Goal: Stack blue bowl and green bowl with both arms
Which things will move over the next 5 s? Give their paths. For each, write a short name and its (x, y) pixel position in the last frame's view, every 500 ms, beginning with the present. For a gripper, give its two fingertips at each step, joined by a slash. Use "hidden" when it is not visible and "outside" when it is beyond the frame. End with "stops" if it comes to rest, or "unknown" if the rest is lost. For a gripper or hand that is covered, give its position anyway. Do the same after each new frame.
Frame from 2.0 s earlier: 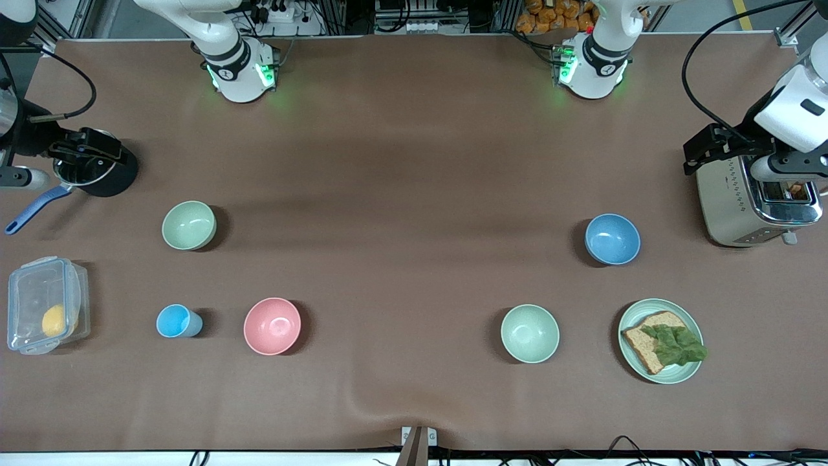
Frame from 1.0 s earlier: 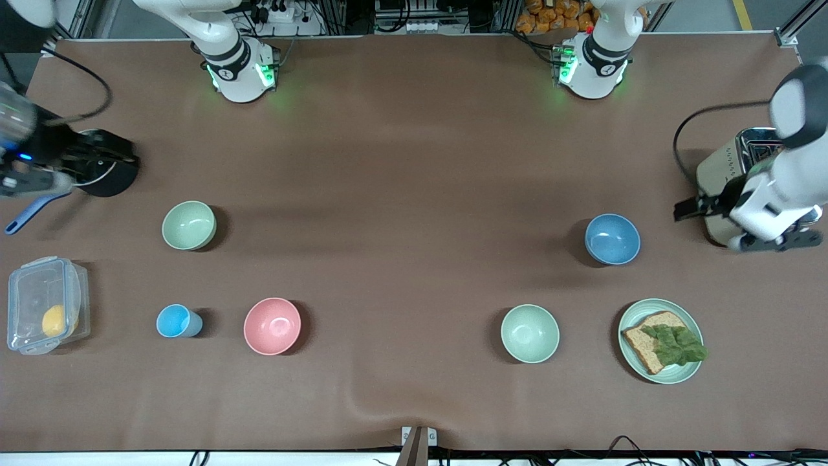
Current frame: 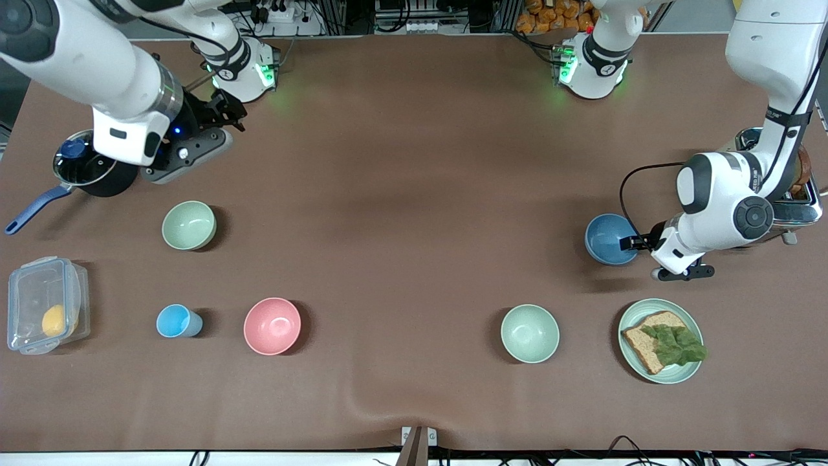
blue bowl: (612, 239) (612, 239) (610, 240) (608, 247) (610, 243) (612, 239) (613, 235) (614, 231) (614, 228) (607, 225) (576, 222)
green bowl: (189, 225) (189, 225) (189, 225) (189, 225) (188, 225) (188, 224) (194, 224) (248, 228) (302, 232) (370, 238) (396, 246)
robot's left gripper: (623, 248)/(649, 245) (624, 247)/(645, 245) (628, 247)/(637, 246) (631, 247)/(633, 247) (638, 260)/(640, 260) (639, 248)/(641, 248) (643, 236)/(645, 236) (642, 235)/(644, 235) (647, 230)/(649, 230) (643, 227)/(645, 227) (614, 223)/(616, 223)
robot's right gripper: (196, 152)/(240, 127) (141, 152)/(190, 132) (119, 170)/(165, 156) (143, 247)/(181, 237) (150, 258)/(181, 247) (152, 229)/(178, 218) (173, 227)/(179, 224) (197, 240)/(198, 239) (281, 237)/(282, 236) (367, 232)/(369, 232) (375, 236)/(388, 238)

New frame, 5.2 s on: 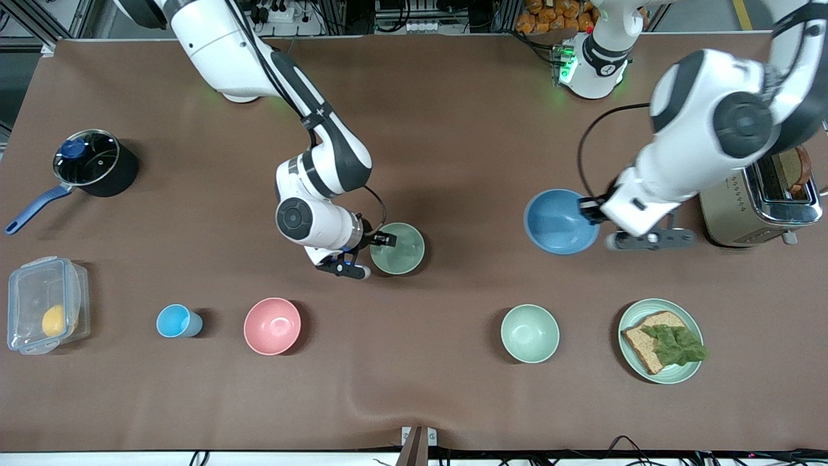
blue bowl: (561, 221) (506, 218) (481, 218) (470, 216) (461, 213) (446, 210) (422, 215) (407, 224) (398, 235) (398, 240) (397, 242)
robot's left gripper: (594, 221)/(596, 221) (532, 214)/(534, 213) (506, 215)/(508, 214) (499, 213)/(501, 213) (490, 210)/(491, 210) (474, 205)/(476, 205) (443, 206)/(445, 205) (431, 219)/(433, 218) (422, 227)/(423, 226) stops
robot's right gripper: (371, 237)/(392, 241) (284, 255)/(318, 256) (251, 270)/(285, 275) (334, 269)/(362, 287) (354, 267)/(377, 289) (360, 265)/(381, 288) (366, 263)/(388, 285) (365, 263)/(387, 285) (363, 263)/(385, 285) (361, 264)/(383, 286) (355, 268)/(376, 291)

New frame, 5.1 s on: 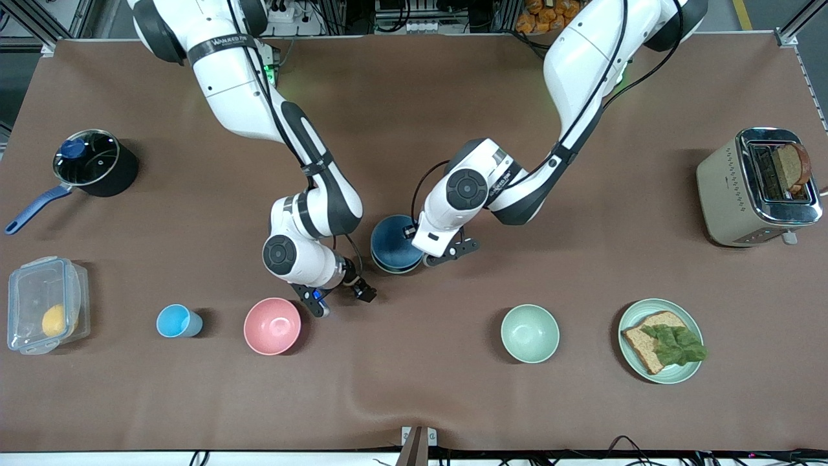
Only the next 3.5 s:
robot's left gripper: (421, 234)/(422, 233) (422, 238)/(423, 237) (412, 245)/(426, 239) (455, 257)/(491, 240) (588, 215)/(632, 195) (669, 180)/(720, 166) (687, 172)/(741, 166) (685, 171)/(740, 165)
robot's right gripper: (353, 268)/(374, 291) (356, 267)/(376, 291) (358, 267)/(378, 291) (346, 270)/(368, 293) (254, 260)/(284, 276) (86, 201)/(127, 203) (23, 149)/(78, 149) (28, 156)/(84, 157)

